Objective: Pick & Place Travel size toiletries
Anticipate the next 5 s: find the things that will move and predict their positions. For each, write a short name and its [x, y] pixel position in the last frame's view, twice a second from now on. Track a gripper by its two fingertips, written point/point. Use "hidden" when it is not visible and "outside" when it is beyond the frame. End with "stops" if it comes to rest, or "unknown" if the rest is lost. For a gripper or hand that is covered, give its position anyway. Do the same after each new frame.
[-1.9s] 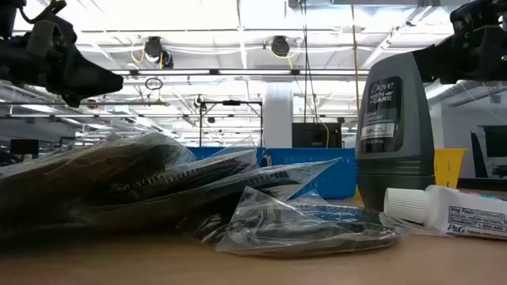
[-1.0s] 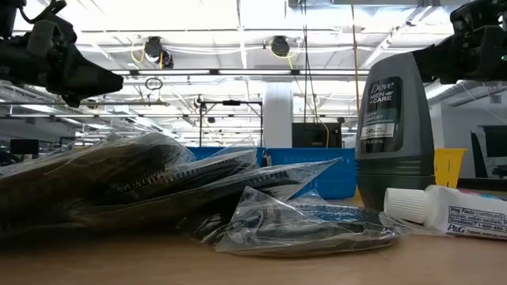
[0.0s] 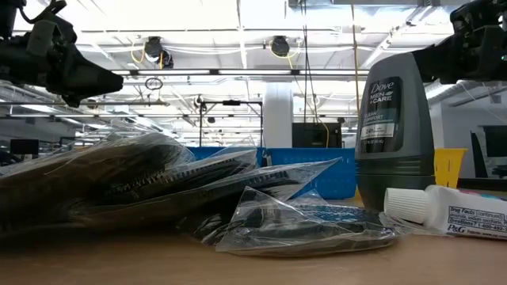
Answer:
gray Dove deodorant: [394, 133] [394, 133] [394, 133] [394, 133] [394, 133] [394, 133] [394, 133] [395, 133] [396, 133] [391, 133] [361, 82]
robot's left gripper: [125, 86]/[124, 80] [125, 86]/[124, 80] [125, 84]/[124, 78] [127, 72]/[126, 64] stops
robot's right gripper: [392, 79]/[387, 80] [392, 81]/[387, 77] [395, 49]/[389, 56] [407, 47]/[393, 59] [407, 39]/[383, 55] [420, 37]/[365, 71] [414, 50]/[352, 88] [410, 71]/[346, 106] [387, 87]/[329, 114] [375, 96]/[337, 112] [342, 30]/[318, 51]

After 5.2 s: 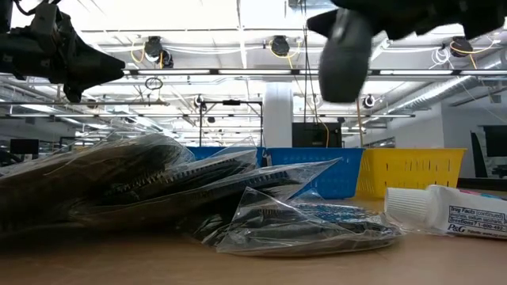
gray Dove deodorant: [346, 54] [309, 72] [281, 56] [265, 50] [263, 51] [264, 55] [265, 56] [260, 61] [219, 88] [171, 117] [162, 127]
robot's left gripper: [127, 73]/[126, 64] [130, 69]/[128, 59] [157, 61]/[156, 52] [224, 56]/[227, 47] [260, 66]/[271, 48] [271, 82]/[283, 67] [275, 78]/[283, 67] [270, 85]/[277, 75] [202, 119]/[208, 117] [147, 147]/[158, 145] [143, 150]/[157, 145]
robot's right gripper: [328, 3]/[310, 24] [291, 37]/[286, 50] [273, 16]/[269, 31] [247, 18]/[246, 32] [249, 19]/[247, 32] [249, 18]/[247, 31] [249, 19]/[247, 32] [249, 23]/[248, 35] [251, 38]/[251, 47] [254, 47]/[253, 56] [254, 49]/[254, 57]

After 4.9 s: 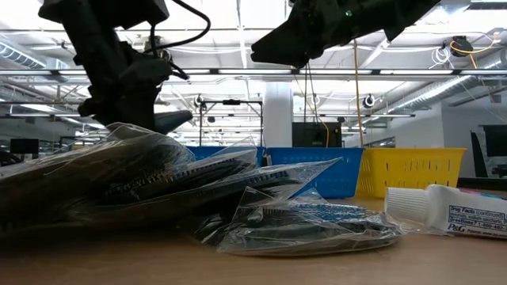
gray Dove deodorant: [161, 124] [166, 138] hidden hidden hidden hidden hidden hidden hidden hidden hidden
black comb in plastic wrap: [86, 176] [86, 176] [86, 176] [86, 176] [86, 176] [86, 176] [85, 178] [93, 165] [114, 125] [163, 54] [208, 21]
robot's left gripper: [144, 150]/[157, 145] [141, 151]/[158, 145] [153, 145]/[167, 132] [121, 121]/[125, 85] [42, 162]/[51, 120] [25, 195]/[33, 167] [15, 214]/[19, 201] [11, 211]/[12, 206] [33, 167]/[34, 156] [154, 49]/[156, 34] [199, 40]/[205, 36]
robot's right gripper: [254, 49]/[254, 57] [254, 49]/[254, 57] [255, 49]/[254, 57] [257, 51]/[256, 59] [258, 49]/[257, 58] [260, 52]/[258, 61] [262, 50]/[259, 59] [262, 50]/[259, 59] [263, 51]/[260, 60] [263, 51]/[260, 60] [252, 27]/[251, 39]

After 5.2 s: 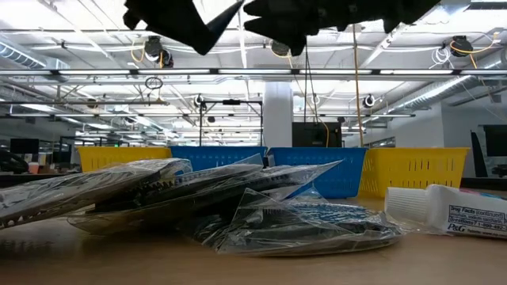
black comb in plastic wrap: [219, 24] [222, 30] [225, 36] [227, 42] [241, 65] [284, 97] [302, 125] [304, 138] [305, 149] hidden hidden
robot's left gripper: [207, 45]/[214, 42] [215, 62]/[222, 62] [216, 60]/[222, 60] [213, 60]/[226, 61] [210, 60]/[228, 60] [210, 60]/[229, 61] [212, 66]/[231, 67] [214, 70]/[233, 70] stops
robot's right gripper: [246, 10]/[247, 25] [244, 7]/[246, 23] [245, 19]/[247, 27] [246, 25]/[246, 25] [254, 45]/[254, 45] [299, 78]/[299, 78] [311, 98]/[311, 98] [312, 105]/[313, 106] [313, 100]/[311, 105] [323, 128]/[324, 129] [332, 141]/[334, 142]

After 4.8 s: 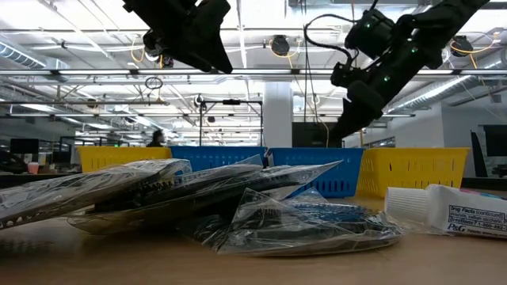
small white toothpaste tube: hidden hidden hidden hidden hidden hidden hidden hidden hidden [321, 134] [299, 55]
robot's left gripper: [214, 71]/[233, 70] [216, 70]/[235, 69] [217, 70]/[236, 68] [217, 70]/[236, 68] [217, 70]/[236, 68] [217, 70]/[236, 68] [218, 69]/[237, 67] [218, 70]/[236, 68] [218, 70]/[236, 68] [223, 64]/[243, 60] [241, 47]/[261, 37]
robot's right gripper: [330, 138]/[331, 139] [338, 151]/[340, 151] [337, 162]/[338, 162] [331, 167]/[333, 167] [337, 171]/[339, 171] [336, 168]/[339, 169] [331, 167]/[337, 169] [323, 183]/[329, 184] [326, 180]/[328, 180] [299, 127]/[300, 129] [278, 28]/[278, 33]

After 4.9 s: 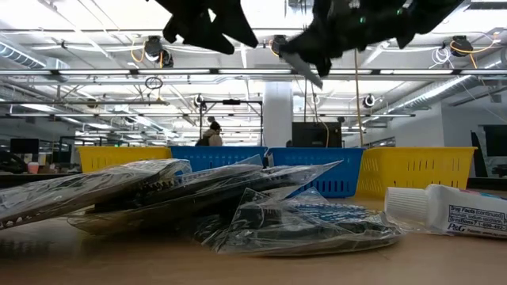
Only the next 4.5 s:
small white toothpaste tube: [299, 66] [296, 9] [281, 4] [274, 2] [274, 2] [273, 3] [272, 4] [263, 11] [245, 36] [227, 70]
robot's left gripper: [238, 51]/[258, 42] [258, 26]/[278, 9] [258, 29]/[279, 13] [259, 30]/[278, 15] [270, 25]/[279, 17] [282, 35]/[289, 29] [284, 34]/[285, 33] [279, 39]/[279, 39] [242, 77]/[242, 77] [225, 103]/[225, 103]
robot's right gripper: [280, 49]/[280, 52] outside outside outside outside outside outside outside outside outside

